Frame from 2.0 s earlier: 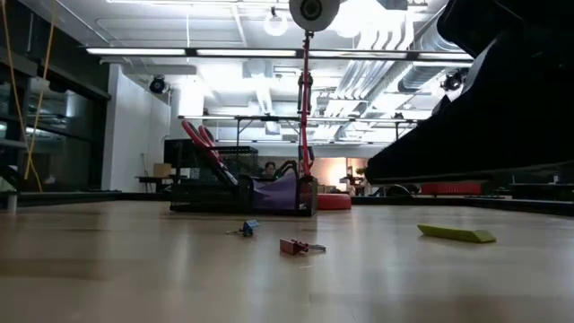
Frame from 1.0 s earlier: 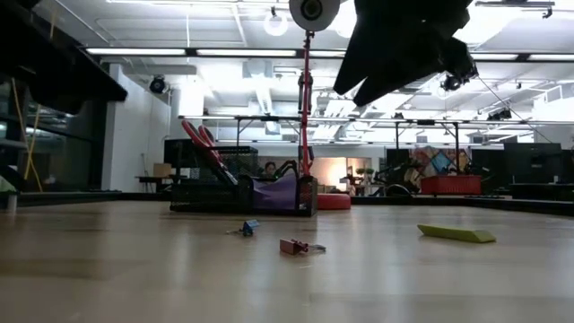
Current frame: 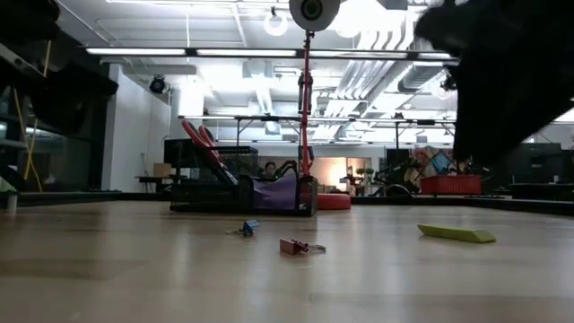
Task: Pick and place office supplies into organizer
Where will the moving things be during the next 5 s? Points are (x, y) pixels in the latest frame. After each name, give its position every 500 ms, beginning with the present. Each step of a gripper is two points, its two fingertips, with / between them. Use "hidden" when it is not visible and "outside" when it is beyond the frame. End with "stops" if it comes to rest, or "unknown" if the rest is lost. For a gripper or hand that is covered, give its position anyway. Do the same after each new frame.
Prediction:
yellow-green eraser: (457, 233) (457, 233) (457, 234) (456, 234) (430, 234) (405, 234) (407, 233) (409, 233) (406, 234) (403, 235) (376, 231)
robot's left gripper: (110, 68)/(48, 7) (108, 69)/(42, 8) (105, 84)/(39, 31) (104, 84)/(37, 30) (105, 84)/(38, 30) (105, 84)/(39, 31) (105, 84)/(39, 31) (105, 84)/(39, 31) (105, 85)/(39, 33) stops
robot's right gripper: (452, 161)/(473, 165) (428, 206)/(451, 209) (427, 218)/(450, 220) (435, 238)/(454, 237) (419, 226)/(423, 226) (390, 217)/(390, 217) (387, 223)/(398, 225) (369, 199)/(395, 203) (401, 222)/(424, 220) (403, 246)/(418, 242) (380, 231)/(381, 231)

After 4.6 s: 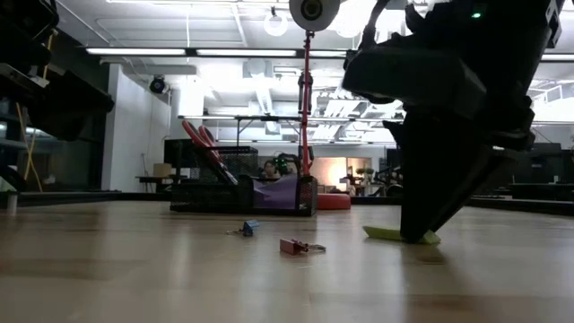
yellow-green eraser: (402, 235) (370, 230) (338, 224) (338, 224) (338, 224) (338, 224) (339, 224) (340, 223) (342, 223) (319, 223) (292, 223)
robot's left gripper: (105, 85)/(40, 34) (105, 88)/(41, 39) (105, 89)/(41, 39) (104, 89)/(38, 37) (101, 93)/(33, 43) (101, 94)/(33, 44) (101, 95)/(34, 46) (104, 95)/(39, 48) stops
robot's right gripper: (404, 245)/(411, 243) (358, 218)/(359, 218) (325, 112)/(325, 112) (295, 156)/(317, 161) (304, 226)/(332, 216) (298, 208)/(323, 200) (314, 192)/(350, 189) (316, 229)/(352, 229) (331, 222)/(334, 222) (300, 188)/(300, 188) (286, 225)/(302, 219)

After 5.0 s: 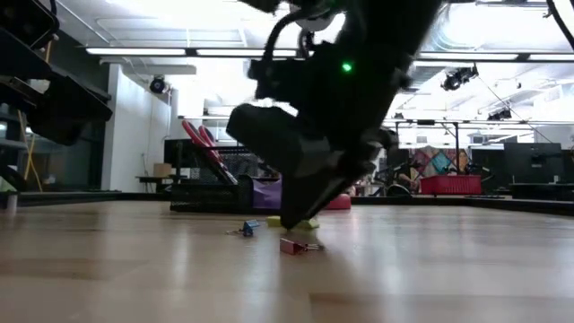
yellow-green eraser: (292, 223) (292, 223) (292, 223) (293, 222) (297, 222) (301, 222) (302, 222) stops
robot's left gripper: (104, 95)/(39, 48) (103, 100)/(39, 55) (103, 100)/(38, 56) (103, 100)/(38, 56) (102, 102)/(38, 60) (103, 105)/(40, 64) (103, 106)/(41, 66) (104, 106)/(44, 67) stops
robot's right gripper: (286, 225)/(302, 219) (283, 189)/(299, 187) (275, 200)/(289, 201) (266, 217)/(280, 220) (277, 219)/(289, 219) (282, 218)/(293, 217) (295, 204)/(307, 203) (292, 215)/(307, 213) (297, 230)/(310, 226) (309, 238)/(314, 238) (307, 238)/(307, 238)

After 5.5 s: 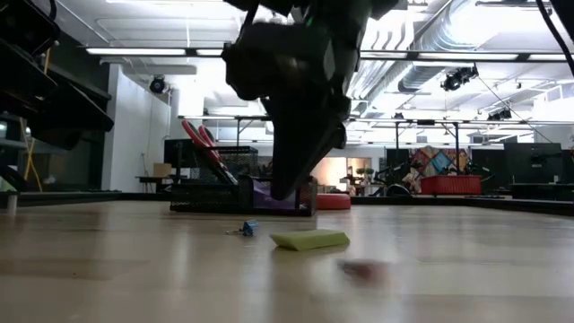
yellow-green eraser: (309, 240) (309, 240) (309, 240) (309, 240) (313, 240) (326, 237) (320, 229) (309, 219) (298, 209) (283, 159) (211, 142)
robot's right gripper: (276, 201)/(277, 201) (291, 199)/(292, 200) (267, 197)/(291, 198) (239, 218)/(280, 217) (265, 253)/(301, 241) (299, 243)/(328, 227) (313, 265)/(330, 254) (299, 251)/(299, 251) (275, 193)/(275, 193) (262, 141)/(262, 141) (198, 126)/(198, 126)

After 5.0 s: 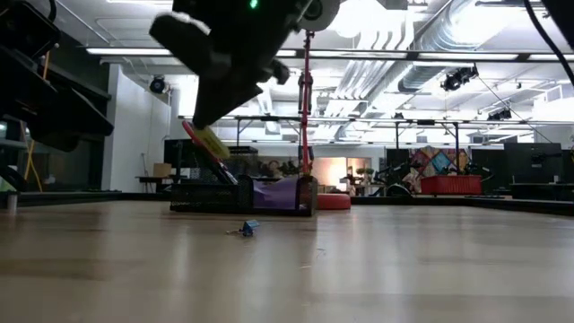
yellow-green eraser: (211, 142) (205, 154) (210, 163) hidden hidden hidden hidden hidden hidden hidden hidden
robot's left gripper: (105, 111)/(47, 76) (103, 111)/(42, 75) (103, 111)/(42, 75) (103, 111)/(42, 76) (99, 109)/(31, 71) (113, 111)/(67, 80) (111, 115)/(65, 83) (114, 117)/(74, 87) (122, 111)/(92, 81) (113, 119)/(75, 86) (115, 119)/(80, 85)
robot's right gripper: (198, 126)/(198, 126) (194, 140)/(194, 140) (201, 153)/(201, 153) (193, 151)/(203, 153) (229, 153)/(241, 151) (399, 50)/(389, 62) outside outside outside outside outside

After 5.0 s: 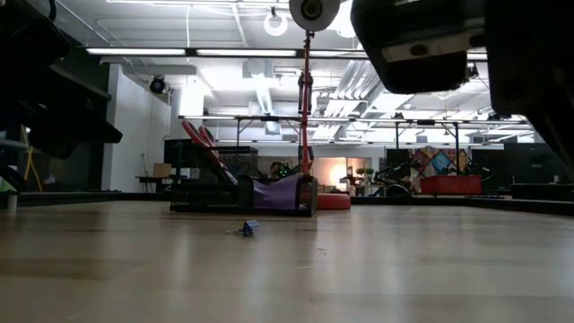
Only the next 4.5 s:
robot's right gripper: outside outside outside outside outside outside outside (488, 292)/(457, 277) (357, 229)/(342, 218) (224, 164)/(221, 158)

